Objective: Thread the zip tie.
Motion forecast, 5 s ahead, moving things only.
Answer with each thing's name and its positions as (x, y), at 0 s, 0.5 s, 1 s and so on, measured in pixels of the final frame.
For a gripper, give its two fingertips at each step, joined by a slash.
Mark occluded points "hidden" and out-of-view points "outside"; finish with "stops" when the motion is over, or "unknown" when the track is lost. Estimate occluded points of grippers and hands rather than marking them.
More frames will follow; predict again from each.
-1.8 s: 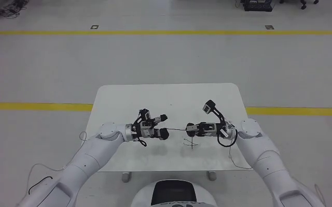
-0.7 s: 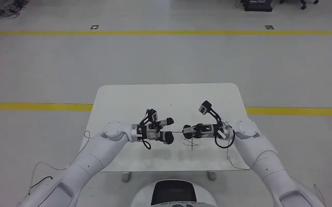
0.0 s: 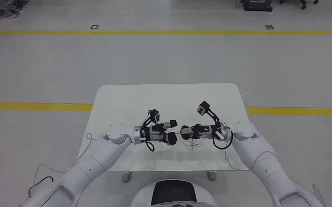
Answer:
robot's left gripper: (176, 139)/(175, 122) (175, 138)/(173, 121) (175, 139)/(173, 121) (175, 139)/(173, 121) (176, 140)/(174, 121) (176, 140)/(174, 121) (176, 139)/(173, 120) (175, 139)/(172, 120) (177, 137)/(175, 123) (178, 135)/(177, 126) (179, 133)/(178, 129)

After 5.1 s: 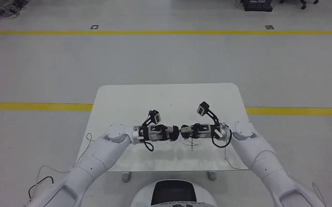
black zip tie: (171, 132) (171, 132) (170, 132) (168, 131) (163, 128) (159, 127) stops
robot's left gripper: (179, 133)/(178, 129) (178, 131)/(178, 130) (179, 131)/(179, 131) (177, 130)/(177, 130) (176, 130)/(176, 130) (167, 125)/(167, 125) stops
robot's right gripper: (180, 131)/(180, 131) (180, 130)/(180, 131) (179, 131)/(179, 131) (184, 124)/(182, 131) (191, 119)/(187, 133) (191, 119)/(187, 133) (191, 119)/(187, 133) (189, 121)/(190, 131) (189, 123)/(200, 122) (189, 124)/(200, 121) (190, 126)/(205, 116)

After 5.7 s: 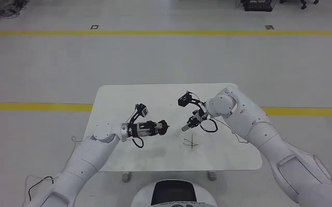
robot's right gripper: (182, 131)/(197, 116) (183, 134)/(197, 118) (184, 139)/(197, 121) (183, 143)/(195, 124) (184, 145)/(196, 124) (186, 146)/(197, 125) (189, 142)/(193, 134) (188, 144)/(191, 138) stops

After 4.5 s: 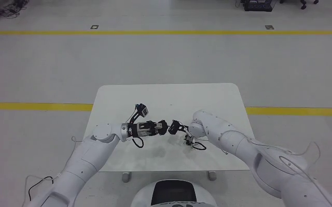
black zip tie: (190, 142) (190, 142) (190, 142) (189, 140) (187, 135) (188, 133) (186, 130) (182, 130) (184, 132) (188, 129) (190, 126)
robot's right gripper: (188, 142)/(189, 140) (188, 143)/(189, 140) (189, 142)/(189, 141) (188, 140)/(188, 139) (186, 135)/(186, 135) (188, 133)/(188, 132) (183, 125)/(183, 125) (181, 131)/(181, 131) (182, 133)/(182, 132) (192, 128)/(192, 128) (189, 122)/(189, 122)

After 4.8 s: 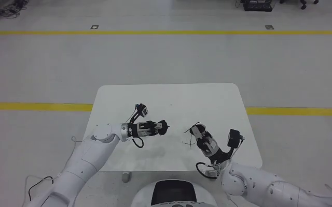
black zip tie: (191, 127) (187, 123) (187, 123) (186, 123) (185, 123) (183, 124) (181, 123) stops
robot's right gripper: (193, 126)/(193, 126) (189, 122)/(189, 122) (189, 122)/(189, 122) (187, 122)/(187, 121) (187, 122)/(187, 121) (185, 121)/(185, 121) (182, 120)/(182, 120) stops

